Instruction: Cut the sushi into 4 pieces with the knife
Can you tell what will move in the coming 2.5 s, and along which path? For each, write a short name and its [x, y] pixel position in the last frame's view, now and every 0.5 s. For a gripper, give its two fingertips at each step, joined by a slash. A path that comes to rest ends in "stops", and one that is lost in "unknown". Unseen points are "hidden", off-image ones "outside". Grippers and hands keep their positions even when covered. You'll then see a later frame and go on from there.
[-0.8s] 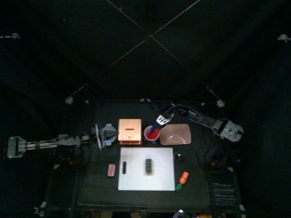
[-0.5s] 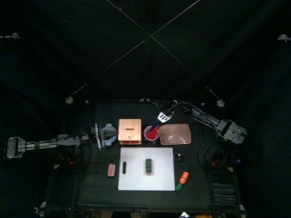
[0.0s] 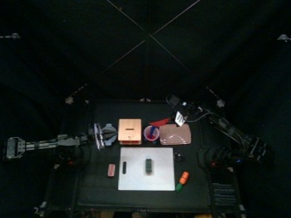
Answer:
red plastic knife: [163, 121] [159, 132] [155, 142] [153, 149] stops
left gripper: [117, 132]/[117, 134] [122, 137]/[123, 140] [128, 142]/[129, 146] [133, 145]/[134, 152] [138, 145]/[138, 153] [141, 145]/[141, 152]
right gripper: [169, 118]/[170, 120] [166, 129]/[167, 131] [163, 140]/[163, 143] [161, 147]/[161, 149] stops

